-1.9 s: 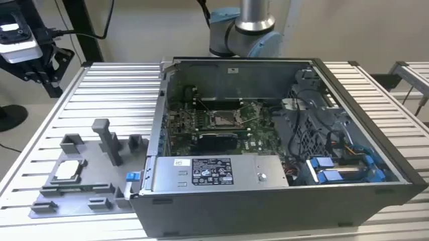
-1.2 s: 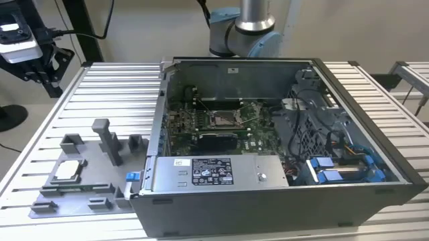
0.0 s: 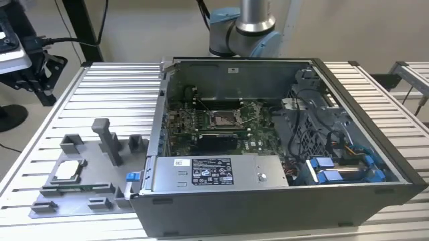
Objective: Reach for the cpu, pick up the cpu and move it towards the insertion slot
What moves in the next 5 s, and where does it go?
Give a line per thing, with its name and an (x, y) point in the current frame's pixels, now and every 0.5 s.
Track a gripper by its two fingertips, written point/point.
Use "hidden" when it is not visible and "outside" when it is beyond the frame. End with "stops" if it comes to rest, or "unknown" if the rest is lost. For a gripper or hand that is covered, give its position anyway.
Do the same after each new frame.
black two-finger gripper: (47, 105)/(52, 104) (40, 108)/(46, 108) (37, 110)/(43, 109) (37, 110)/(43, 110) (31, 109)/(48, 109) (25, 108)/(54, 108) (22, 108)/(56, 108) (23, 109)/(56, 109) (24, 111)/(57, 111) stops

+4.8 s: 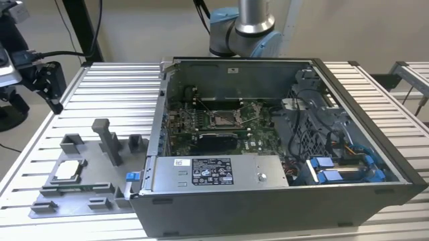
black two-finger gripper: (26, 113)/(58, 113) (27, 114)/(58, 114) (27, 114)/(59, 114) (27, 115)/(59, 115) (28, 116)/(60, 116) (29, 118)/(60, 117) (30, 120)/(62, 119) (31, 121)/(62, 120) (31, 125)/(62, 124) (31, 128)/(62, 128) (31, 132)/(62, 131)

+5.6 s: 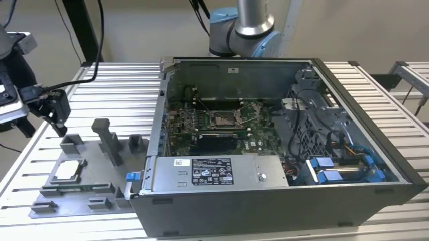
black two-finger gripper: (31, 136)/(62, 135) (33, 139)/(64, 138) (34, 142)/(65, 142) (36, 145)/(66, 145) (36, 148)/(66, 147) (37, 149)/(67, 148) (37, 151)/(67, 150) (37, 152)/(67, 151) (38, 153)/(68, 153) (40, 155)/(70, 155) (42, 158)/(71, 157)

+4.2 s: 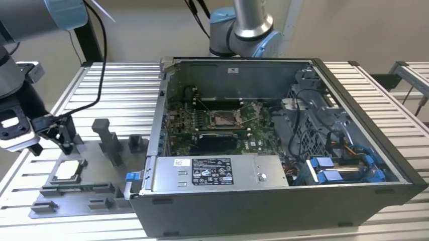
black two-finger gripper: (39, 154)/(68, 153) (41, 156)/(70, 156) (43, 158)/(72, 158) (44, 160)/(73, 159) (46, 162)/(74, 161) (47, 164)/(76, 163) (49, 166)/(77, 164) (50, 167)/(78, 166) (51, 169)/(79, 168) (52, 170)/(79, 169) (53, 171)/(80, 171)

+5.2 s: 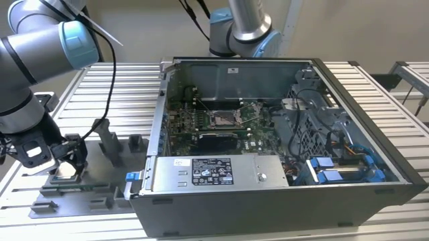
silver CPU chip: (67, 170) (67, 170) (66, 169) (64, 167) (61, 163) (59, 161) (58, 160) (56, 156) (52, 152) (49, 147) (47, 145)
black two-finger gripper: (54, 172)/(80, 171) (55, 172)/(79, 171) (54, 171)/(78, 170) (53, 169)/(76, 168) (50, 166)/(73, 165) (48, 164)/(72, 163) (48, 163)/(71, 162) (45, 159)/(69, 158) (41, 154)/(66, 153) (38, 149)/(63, 149) (36, 147)/(62, 146)

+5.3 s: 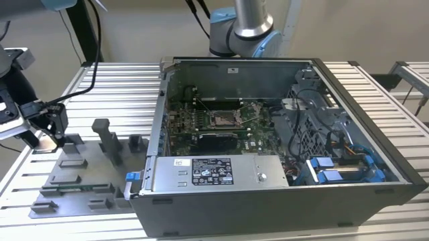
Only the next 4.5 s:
silver CPU chip: (46, 144) (44, 143) (43, 141) (41, 139) (39, 136) (36, 132) (33, 129) (29, 125) (25, 120) (21, 115)
black two-finger gripper: (35, 146)/(61, 145) (34, 145)/(60, 144) (32, 143)/(58, 142) (30, 141)/(57, 140) (27, 138)/(55, 137) (24, 134)/(52, 134) (21, 131)/(50, 130) (17, 126)/(47, 126) (13, 121)/(44, 121) (9, 116)/(41, 117)

